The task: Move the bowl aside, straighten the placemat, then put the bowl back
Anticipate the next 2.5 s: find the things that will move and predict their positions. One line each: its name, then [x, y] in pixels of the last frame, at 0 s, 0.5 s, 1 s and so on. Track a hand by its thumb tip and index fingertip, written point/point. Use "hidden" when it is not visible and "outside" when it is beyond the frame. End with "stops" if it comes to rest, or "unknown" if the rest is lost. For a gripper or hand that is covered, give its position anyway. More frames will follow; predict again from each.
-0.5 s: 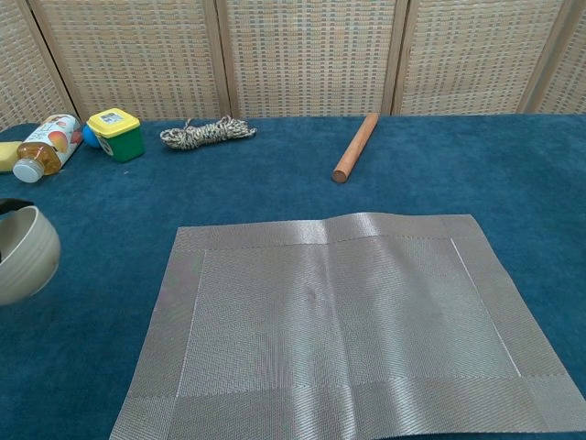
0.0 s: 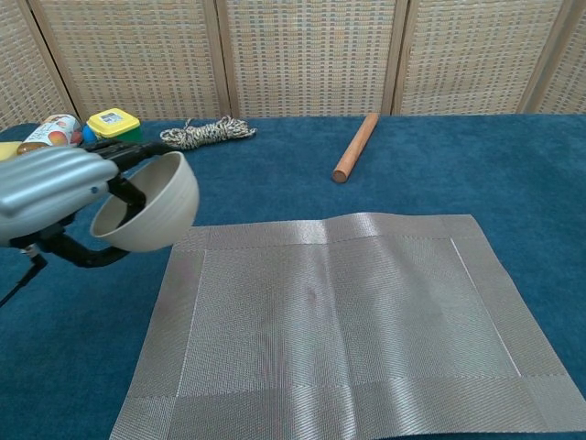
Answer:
cream bowl: [146, 202] [295, 236] [344, 279] stops
five-fingered robot hand: [126, 250]/[120, 226] [262, 274]/[263, 260] [302, 310]/[309, 298] [277, 309]/[337, 225] [125, 239]/[174, 133] outside

